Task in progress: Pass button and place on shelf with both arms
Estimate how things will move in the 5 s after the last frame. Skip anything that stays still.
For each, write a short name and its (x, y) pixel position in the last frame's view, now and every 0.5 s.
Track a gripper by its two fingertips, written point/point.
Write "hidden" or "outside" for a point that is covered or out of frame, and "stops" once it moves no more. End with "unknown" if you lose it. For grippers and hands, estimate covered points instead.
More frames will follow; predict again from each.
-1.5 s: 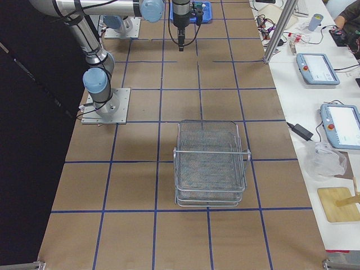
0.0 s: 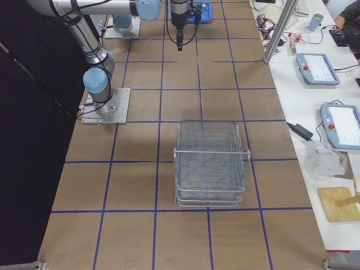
robot's left gripper: outside/(190, 5) (187, 6)/(185, 12) (185, 10)/(184, 16) (185, 13)/(184, 16) (188, 12)/(187, 14) (197, 11)/(194, 13) (200, 21)/(195, 22) (200, 27)/(195, 28) (200, 30)/(194, 30) (203, 34)/(196, 34) (205, 36)/(199, 36)
robot's right gripper: (180, 39)/(180, 50) (181, 38)/(181, 50) (181, 38)/(181, 49) (181, 38)/(181, 49) (182, 37)/(181, 49) (185, 40)/(184, 51) (193, 41)/(187, 55) (202, 33)/(190, 46) (210, 31)/(196, 40) (210, 33)/(195, 40) (207, 32)/(192, 38)

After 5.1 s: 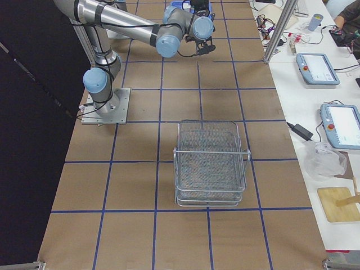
robot's left gripper: (206, 36)/(199, 36) (205, 36)/(199, 37) (205, 36)/(198, 37) (205, 36)/(198, 37) (204, 36)/(198, 36) (205, 35)/(198, 36) (205, 36)/(198, 36) (205, 35)/(198, 36) (208, 33)/(195, 34) (211, 25)/(195, 27) (213, 12)/(199, 14)
robot's right gripper: (207, 32)/(192, 38) (208, 33)/(192, 39) (209, 34)/(193, 40) (209, 35)/(192, 40) (208, 35)/(193, 39) (208, 34)/(194, 38) (208, 34)/(195, 37) (205, 34)/(198, 35) (206, 33)/(199, 35) (206, 35)/(199, 37) (202, 47)/(196, 52)

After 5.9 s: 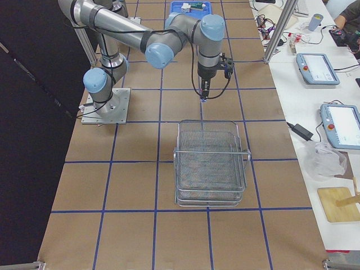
red push button: (204, 97) (211, 114) (212, 120) (212, 125) stops
robot's right gripper: (204, 92)/(204, 98) (210, 109)/(210, 116) (212, 119)/(212, 126) (211, 122)/(212, 128) (210, 123)/(211, 133) (207, 117)/(209, 133) (203, 95)/(205, 111) (200, 65)/(201, 79) (190, 49)/(190, 62) (178, 44)/(179, 56) (179, 42)/(179, 54)

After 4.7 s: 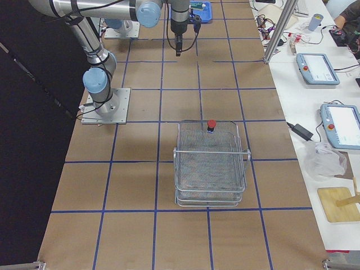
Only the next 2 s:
robot's right gripper: (178, 43)/(178, 56) (179, 42)/(180, 54) (181, 39)/(183, 50) stops

